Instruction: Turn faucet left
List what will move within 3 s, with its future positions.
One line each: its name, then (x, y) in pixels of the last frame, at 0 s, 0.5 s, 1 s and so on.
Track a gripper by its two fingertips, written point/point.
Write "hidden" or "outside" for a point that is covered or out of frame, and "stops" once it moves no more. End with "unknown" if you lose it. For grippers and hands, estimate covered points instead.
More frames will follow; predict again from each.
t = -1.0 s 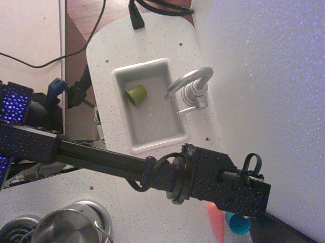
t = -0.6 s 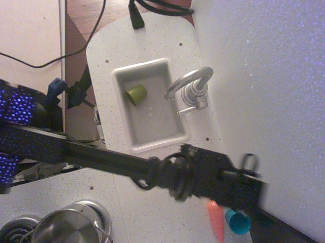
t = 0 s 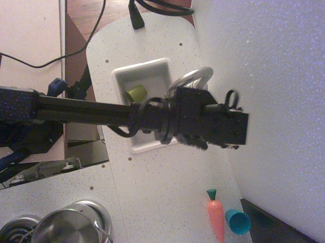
silver faucet: (192, 88) (193, 86) (197, 78) stops
black robot gripper: (198, 148)/(205, 149) (195, 129)/(204, 129) (172, 64)/(183, 63) (192, 73)/(200, 73) (199, 99)/(207, 98) (199, 108)/(207, 107) (200, 109)/(208, 108)

